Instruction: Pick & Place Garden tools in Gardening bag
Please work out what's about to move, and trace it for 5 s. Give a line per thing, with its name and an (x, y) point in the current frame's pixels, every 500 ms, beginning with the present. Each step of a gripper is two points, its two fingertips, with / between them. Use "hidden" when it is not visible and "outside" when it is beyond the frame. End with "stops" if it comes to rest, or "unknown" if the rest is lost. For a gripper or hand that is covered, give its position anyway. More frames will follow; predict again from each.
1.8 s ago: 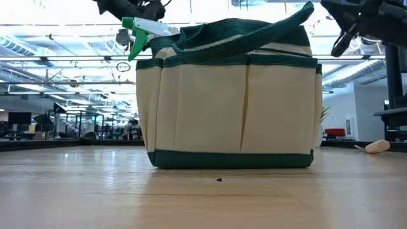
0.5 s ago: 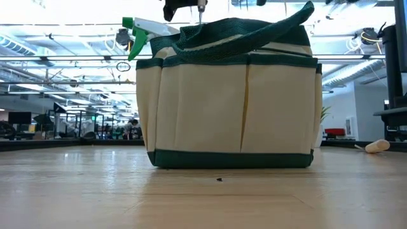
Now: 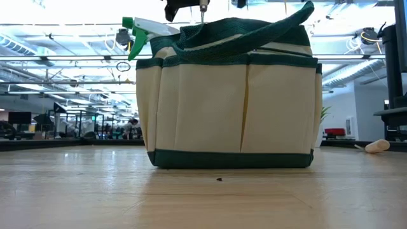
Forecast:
wooden-handled hand rake: (203, 4) (206, 6) (208, 8) (209, 10) (213, 14) (228, 13) (250, 3) (236, 6) (221, 28) (224, 40) (224, 41)
robot's left gripper: (209, 0)/outside (211, 2)/outside (215, 2)/outside (216, 4)/outside (206, 18)/(213, 8) (165, 43)/(172, 46) (137, 67)/(140, 64) (139, 57)/(141, 49) (125, 45)/(123, 27) (121, 48)/(117, 27) (121, 48)/(117, 27)
robot's right gripper: outside outside outside outside outside (208, 8)/(209, 12) outside outside (189, 8)/(189, 14) (195, 16)/(195, 22) (201, 37)/(201, 42)

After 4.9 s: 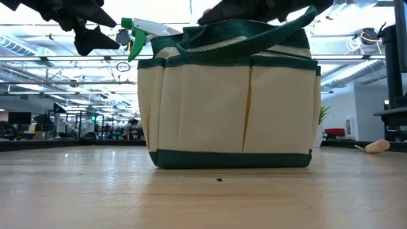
robot's right gripper: (199, 31)/(199, 36) (208, 51)/(208, 56) (210, 48)/(209, 59) (211, 43)/(210, 60) (211, 40)/(210, 61) (213, 30)/(211, 52) (218, 27)/(216, 44) (254, 35)/(257, 44) (307, 75)/(317, 79) (330, 85)/(346, 88) (344, 88)/(347, 89)

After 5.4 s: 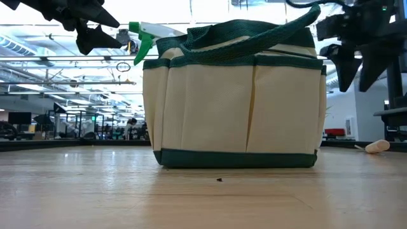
wooden-handled trowel: (378, 146) (378, 146) (378, 146) (378, 146) (380, 148) (384, 150) (380, 146) (351, 126) hidden hidden hidden
robot's left gripper: (123, 47)/(120, 27) (123, 47)/(120, 27) (123, 47)/(120, 27) (123, 47)/(120, 28) (123, 47)/(120, 28) (122, 47)/(118, 27) (123, 46)/(119, 27) (123, 46)/(120, 26) (132, 30)/(130, 7) (134, 22)/outside (134, 23)/outside
robot's right gripper: (364, 89)/(347, 89) (384, 105)/(359, 105) (391, 122)/(365, 120) (394, 134)/(368, 129) (402, 144)/(374, 139) (395, 153)/(376, 149) (381, 146)/(373, 144) (340, 117)/(336, 114) (291, 71)/(292, 72) outside outside

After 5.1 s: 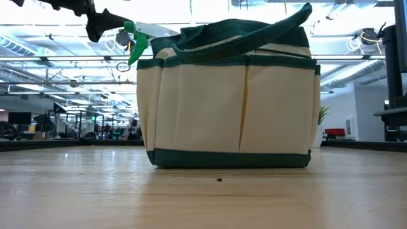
cream and green gardening bag: (228, 95) (228, 95) (228, 95) (228, 95) (228, 95) (228, 95) (228, 95) (235, 95) (252, 95) (262, 95) (261, 95)
wooden-handled trowel: hidden hidden hidden hidden hidden (227, 8) (249, 20) (259, 28) hidden hidden hidden
robot's left gripper: (134, 23)/outside (134, 23)/outside (134, 23)/outside (133, 25)/(131, 1) (132, 29)/(130, 5) (130, 34)/(129, 11) stops
robot's right gripper: outside outside outside outside outside outside (242, 7)/(242, 13) (257, 22)/(257, 27) (257, 59)/(256, 62) (254, 64)/(252, 70) (242, 43)/(240, 58)

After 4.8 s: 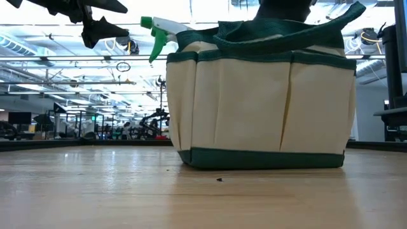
robot's left gripper: (130, 34)/(128, 12) (130, 35)/(128, 13) (125, 28)/(119, 1) (110, 12)/outside outside outside outside outside outside outside outside
robot's right gripper: (244, 50)/(243, 62) (229, 1)/(228, 18) outside outside outside outside outside outside outside stops

